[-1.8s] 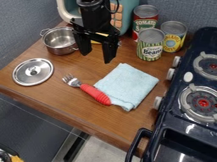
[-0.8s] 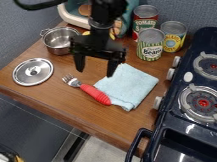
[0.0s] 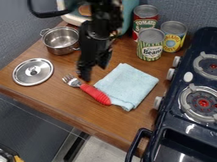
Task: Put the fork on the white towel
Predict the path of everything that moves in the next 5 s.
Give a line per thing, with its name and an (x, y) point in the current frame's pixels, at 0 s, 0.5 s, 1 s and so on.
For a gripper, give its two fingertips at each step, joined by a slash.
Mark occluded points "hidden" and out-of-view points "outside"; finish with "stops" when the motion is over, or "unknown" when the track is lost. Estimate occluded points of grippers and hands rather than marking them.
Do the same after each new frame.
red-handled fork: (87, 90) (87, 90) (87, 90) (87, 90) (87, 90) (87, 90) (89, 90) (90, 89) (96, 60) (101, 51) (107, 43)
black robot gripper: (87, 81)/(103, 68) (90, 85)/(104, 71) (87, 91)/(102, 78) (85, 98)/(101, 85) (85, 101)/(100, 89) (87, 103)/(101, 90) (91, 101)/(101, 91) (94, 98)/(101, 90) (91, 70)/(104, 67) (95, 59)/(104, 58) (98, 47)/(104, 49)

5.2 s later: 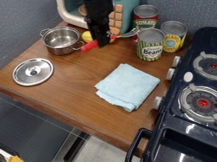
red-handled fork: (109, 39) (110, 49) (111, 60) (103, 67) (97, 68) (100, 71) (101, 70) stops
pale blue-white towel: (127, 87) (127, 87) (127, 87) (127, 87) (127, 87) (128, 86) (129, 83) (130, 82) stops
black robot gripper: (100, 43)/(104, 46) (100, 50)/(102, 54) (100, 58)/(100, 63) (93, 63)/(91, 69) (87, 65)/(85, 71) (90, 68)/(88, 74) (92, 68)/(90, 75) (93, 67)/(92, 75) (92, 61)/(90, 72) (84, 40)/(82, 50) (69, 34)/(68, 44)

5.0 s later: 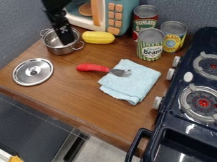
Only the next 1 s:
black robot gripper: (69, 34)/(68, 44) (36, 47)/(58, 52) (41, 46)/(71, 52)

